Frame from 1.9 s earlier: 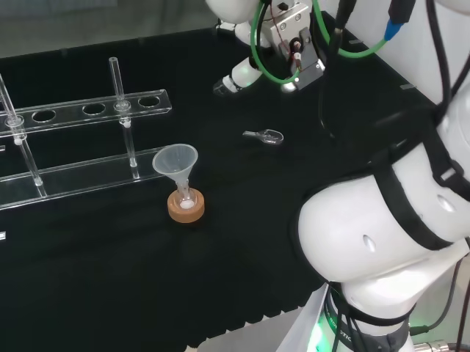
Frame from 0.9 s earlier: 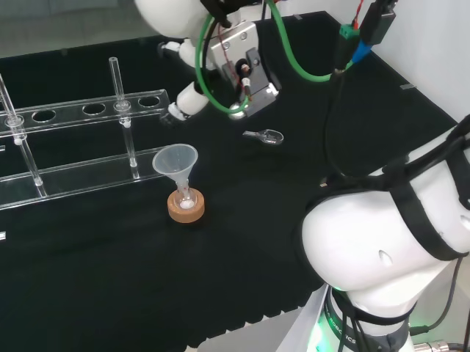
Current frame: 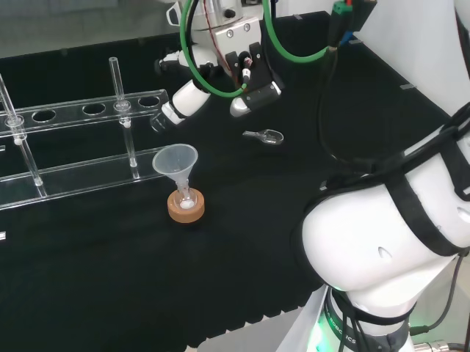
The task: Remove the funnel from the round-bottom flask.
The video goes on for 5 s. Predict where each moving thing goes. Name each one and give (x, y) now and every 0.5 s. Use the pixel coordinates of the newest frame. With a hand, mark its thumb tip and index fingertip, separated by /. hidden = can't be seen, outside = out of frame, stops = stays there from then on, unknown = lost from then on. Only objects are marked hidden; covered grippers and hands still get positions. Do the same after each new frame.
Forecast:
robot hand: (155, 125)/(158, 67) (156, 136)/(157, 78) (156, 147)/(156, 88) (161, 160)/(154, 101) (169, 174)/(154, 113) (176, 182)/(154, 121) (182, 182)/(154, 122) (178, 181)/(153, 123) (176, 182)/(155, 125) (176, 182)/(159, 126) (176, 184)/(161, 130)

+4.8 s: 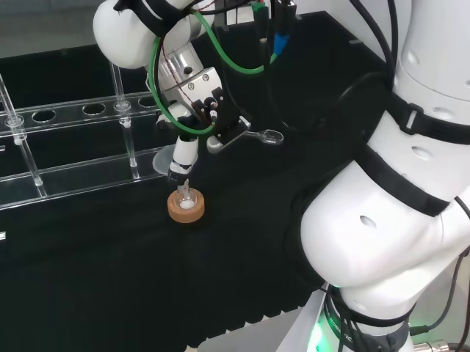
robot hand: (175, 182)/(161, 127) (178, 186)/(162, 135) (175, 189)/(160, 139) (174, 189)/(160, 138) (172, 188)/(158, 138) (171, 187)/(158, 137) (171, 187)/(159, 137) (172, 187)/(163, 138) (173, 186)/(166, 139) (173, 186)/(167, 142) (172, 187)/(169, 148)

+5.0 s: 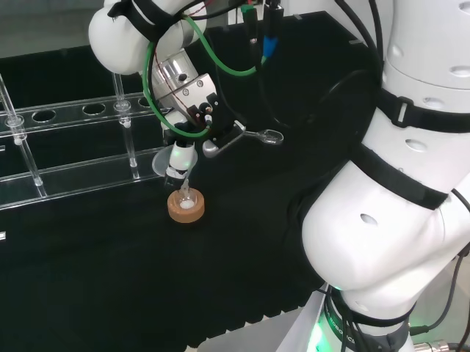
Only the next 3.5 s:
translucent plastic funnel: (175, 165) (175, 164) (176, 161) (176, 161) (176, 151) (174, 140) (172, 126) (169, 111)
robot hand: (172, 187)/(169, 148) (172, 186)/(170, 150) (172, 183)/(170, 150) (171, 183)/(170, 150) (172, 174)/(170, 140) (171, 163)/(169, 129) (168, 149)/(167, 115) (166, 135)/(164, 100)

